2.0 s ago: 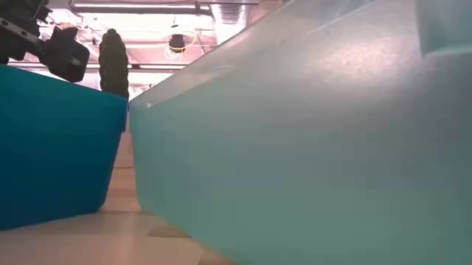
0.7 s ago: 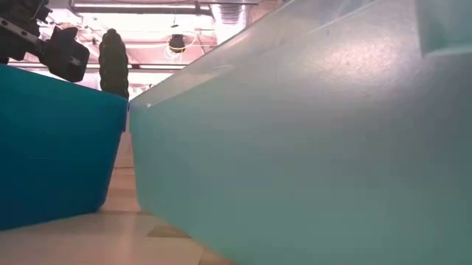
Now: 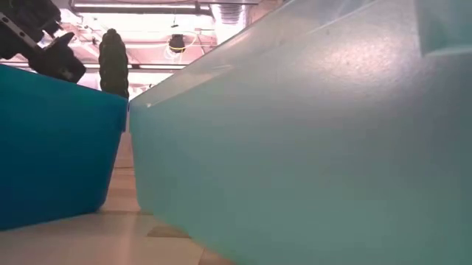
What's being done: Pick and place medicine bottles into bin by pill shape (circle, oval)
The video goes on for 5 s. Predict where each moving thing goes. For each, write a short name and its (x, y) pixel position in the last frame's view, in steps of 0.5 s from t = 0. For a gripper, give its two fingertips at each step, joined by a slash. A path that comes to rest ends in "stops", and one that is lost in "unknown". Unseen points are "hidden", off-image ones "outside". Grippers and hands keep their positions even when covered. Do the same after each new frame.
black robot gripper: (74, 34)/(60, 25) (119, 63)/(114, 27) (119, 24)/(109, 0) (157, 34)/(170, 13) (187, 103)/(205, 91) (181, 136)/(201, 130) (178, 140)/(198, 134) (176, 144)/(194, 139) (174, 147)/(190, 144) (181, 109)/(195, 106) (173, 42)/(191, 38)

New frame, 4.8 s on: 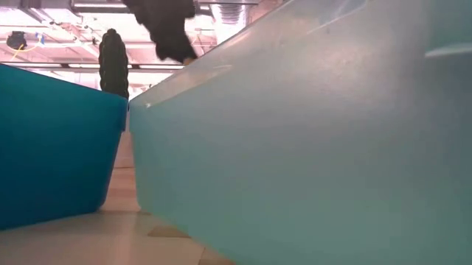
orange pill bottle: (193, 68) (165, 8) hidden hidden hidden hidden hidden hidden hidden hidden hidden
black robot gripper: (187, 68)/(201, 63) (153, 3)/(176, 0) outside outside outside outside outside outside (178, 88)/(190, 79) (174, 138)/(192, 131) (170, 149)/(188, 144)

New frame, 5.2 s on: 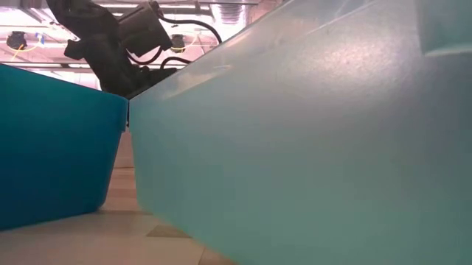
orange pill bottle: hidden hidden hidden (253, 11) hidden hidden (391, 173) (397, 175) (395, 181) (391, 180) (385, 175)
black robot gripper: (168, 153)/(186, 149) (173, 147)/(186, 143) (186, 118)/(200, 113) (245, 9)/(260, 4) outside outside (376, 158)/(404, 151) (382, 162)/(409, 155) (379, 168)/(409, 161) (367, 156)/(412, 148) (349, 120)/(397, 112)

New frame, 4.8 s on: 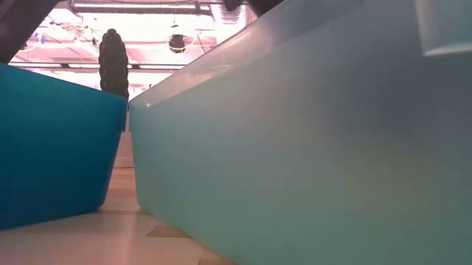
black robot gripper: (358, 136)/(409, 129) (337, 95)/(379, 86) (305, 67)/(336, 56) (232, 93)/(256, 84) (204, 130)/(225, 123) (206, 146)/(227, 141) (205, 150)/(224, 145) (205, 150)/(223, 145) (205, 149)/(223, 144) (205, 142)/(223, 136) (205, 130)/(224, 124)

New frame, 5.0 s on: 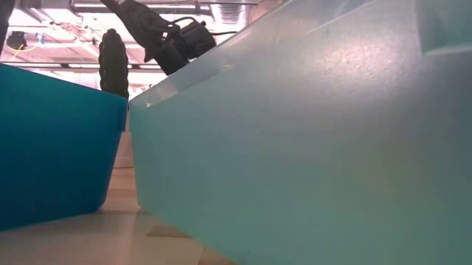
black robot gripper: (205, 130)/(224, 124) (202, 138)/(221, 132) (199, 146)/(218, 141) (193, 154)/(212, 150) (186, 160)/(205, 158) (186, 160)/(205, 158) (186, 160)/(205, 158) (186, 158)/(205, 155) (186, 158)/(205, 156) (186, 158)/(205, 156) (187, 162)/(206, 160)

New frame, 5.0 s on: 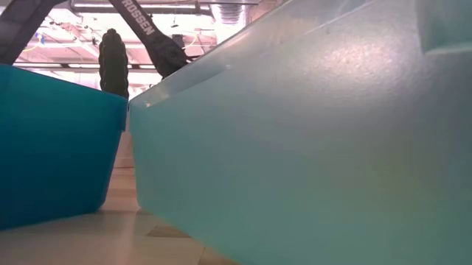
black robot gripper: (187, 162)/(206, 160) (188, 157)/(207, 155) (189, 151)/(208, 150) (159, 141)/(181, 146) (135, 149)/(156, 157) (132, 152)/(151, 160) (134, 154)/(149, 161) (135, 156)/(148, 162) (136, 155)/(148, 161) (136, 145)/(149, 149) (119, 135)/(133, 135)

